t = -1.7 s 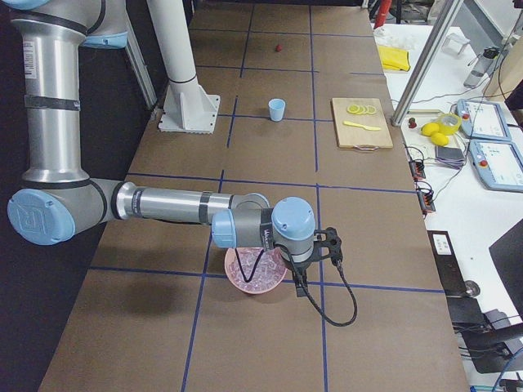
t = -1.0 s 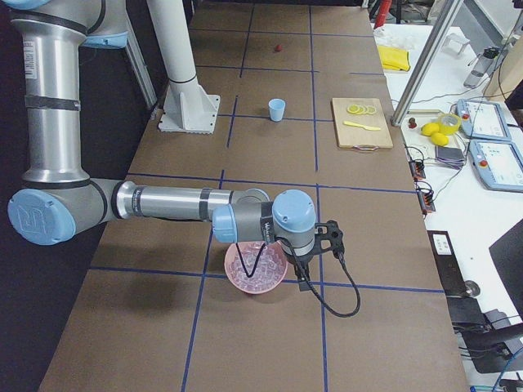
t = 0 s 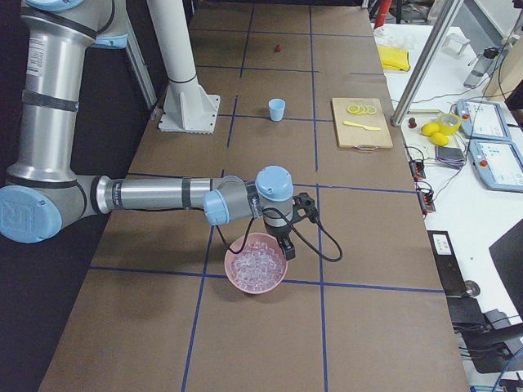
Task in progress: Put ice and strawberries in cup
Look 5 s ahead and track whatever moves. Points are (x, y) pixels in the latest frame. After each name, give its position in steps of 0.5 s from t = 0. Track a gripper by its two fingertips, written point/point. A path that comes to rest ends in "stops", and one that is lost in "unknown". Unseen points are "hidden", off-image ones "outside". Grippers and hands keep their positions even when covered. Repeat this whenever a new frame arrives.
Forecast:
clear ice cube: (272, 264) (272, 264) (272, 264) (272, 264) (272, 264) (272, 264) (272, 264) (274, 260) (280, 239) (287, 218) (297, 187)
black two-finger gripper: (289, 259)/(279, 247) (283, 264)/(273, 252) (279, 268)/(269, 256) (278, 269)/(269, 257) (278, 271)/(268, 259) (278, 271)/(268, 260) (276, 268)/(269, 261) (276, 261)/(271, 257) (284, 241)/(279, 237) (291, 220)/(287, 216) (300, 189)/(297, 185)

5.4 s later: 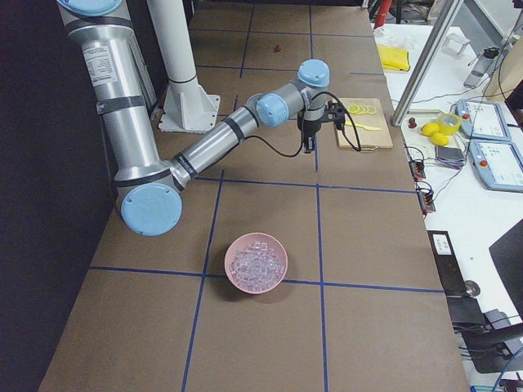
clear ice cube: (307, 151) (297, 125) (288, 104) (281, 94) (278, 94) (276, 98) hidden hidden hidden hidden hidden
black two-finger gripper: (308, 153)/(307, 149) (298, 127)/(297, 123) (289, 106)/(288, 102) (282, 96)/(281, 93) (278, 95)/(278, 92) (276, 99)/(276, 96) (278, 100)/(278, 95) (282, 105)/(281, 99) (290, 134)/(288, 127) (298, 162)/(295, 154) (293, 188)/(286, 180)

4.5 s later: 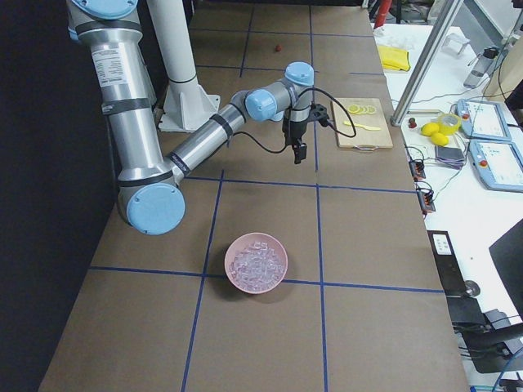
black two-finger gripper: (298, 163)/(296, 156) (293, 189)/(286, 181) (287, 215)/(276, 206) (282, 241)/(266, 231) (278, 249)/(256, 240) (274, 255)/(247, 246) (271, 259)/(243, 249) (270, 261)/(242, 250) stops

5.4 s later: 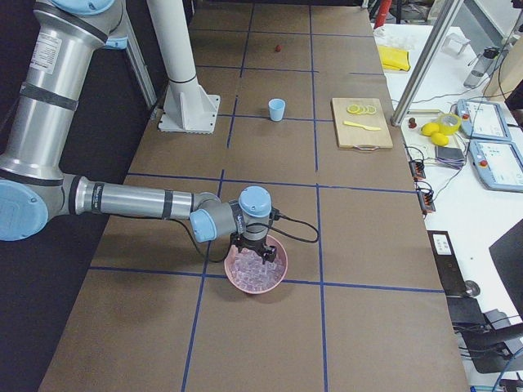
clear ice cube: (252, 260) (252, 260) (252, 260) (255, 248) (259, 232) (263, 216) (273, 184) (286, 143) (282, 114) (277, 92) (276, 93)
black two-finger gripper: (265, 263)/(240, 252) (261, 263)/(243, 255) (257, 262)/(247, 258) (259, 250)/(252, 247) (264, 234)/(257, 230) (269, 218)/(263, 214) (277, 186)/(273, 182) (287, 145)/(286, 141) (282, 116)/(282, 112) (278, 94)/(278, 91) (277, 95)/(277, 92)

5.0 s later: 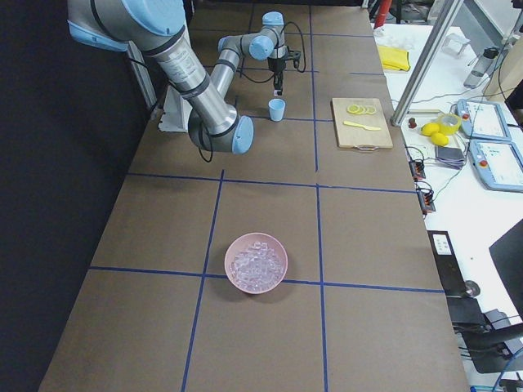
black two-finger gripper: (277, 95)/(277, 91) (279, 97)/(278, 92) (281, 99)/(280, 93) (285, 106)/(283, 100) (299, 140)/(298, 132) (307, 175)/(305, 166) (292, 213)/(287, 204) (277, 252)/(269, 241) (269, 267)/(263, 255) (262, 280)/(257, 267) (259, 284)/(255, 272)

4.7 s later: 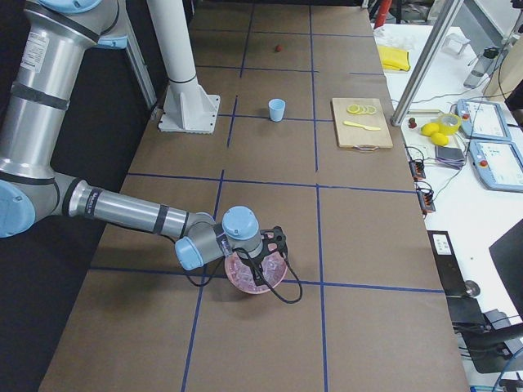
clear ice cube: (258, 278) (258, 278) (258, 278) (269, 260) (285, 227) (302, 179) (300, 143) (287, 115) (278, 97) (277, 96) hidden
black two-finger gripper: (259, 285)/(255, 271) (259, 283)/(256, 273) (259, 281)/(256, 275) (270, 261)/(268, 257) (286, 229)/(283, 225) (303, 181)/(301, 177) (301, 145)/(300, 142) (288, 117)/(287, 114) (279, 98)/(278, 95) stops

